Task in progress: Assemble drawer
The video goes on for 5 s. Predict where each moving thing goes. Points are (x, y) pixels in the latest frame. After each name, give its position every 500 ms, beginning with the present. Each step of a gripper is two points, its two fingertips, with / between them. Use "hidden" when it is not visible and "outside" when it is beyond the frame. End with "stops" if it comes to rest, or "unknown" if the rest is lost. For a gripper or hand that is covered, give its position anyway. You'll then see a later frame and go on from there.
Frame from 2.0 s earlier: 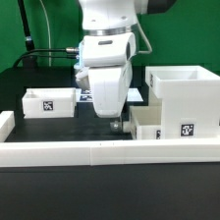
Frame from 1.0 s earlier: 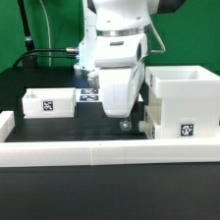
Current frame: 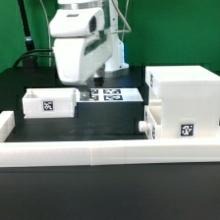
gripper: (86, 98)/(96, 87) (76, 97)/(92, 86) (69, 93)/(94, 84) (62, 87)/(93, 81) (59, 87)/(91, 84) (60, 92)/(90, 90) (60, 94)/(91, 92) (59, 104)/(88, 102) (58, 105)/(86, 104) (69, 105)/(75, 104) (71, 105)/(73, 105)

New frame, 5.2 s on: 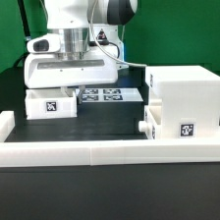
small white drawer with knob: (51, 103) (54, 98) (62, 97) (77, 99) (91, 99) (97, 99) (104, 100) (113, 100) (120, 102) (127, 103) (132, 103)
gripper: (72, 104)/(73, 104) (73, 94)/(75, 94) (74, 97)/(76, 96) (81, 97)/(82, 97) (83, 98)/(84, 97) (92, 96)/(93, 95) (96, 97)/(96, 96) (99, 97)/(99, 96) (109, 99)/(109, 98) (115, 100)/(115, 99) (120, 100)/(120, 99)

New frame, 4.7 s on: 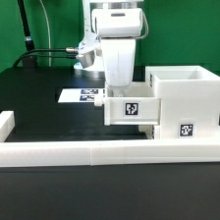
small white drawer with knob: (130, 103) (133, 103) (142, 103) (144, 104) (144, 104) (144, 104) (144, 104) (146, 104) (157, 104) (170, 103) (177, 103)
gripper: (117, 100)/(116, 99) (120, 100)/(119, 99) (126, 100)/(126, 100) (128, 101)/(126, 98) (128, 96)/(124, 86) (104, 79)/(102, 70) (93, 96)/(90, 84) (100, 104)/(99, 91) (121, 104)/(122, 90) (129, 104)/(131, 90) (134, 105)/(135, 91)

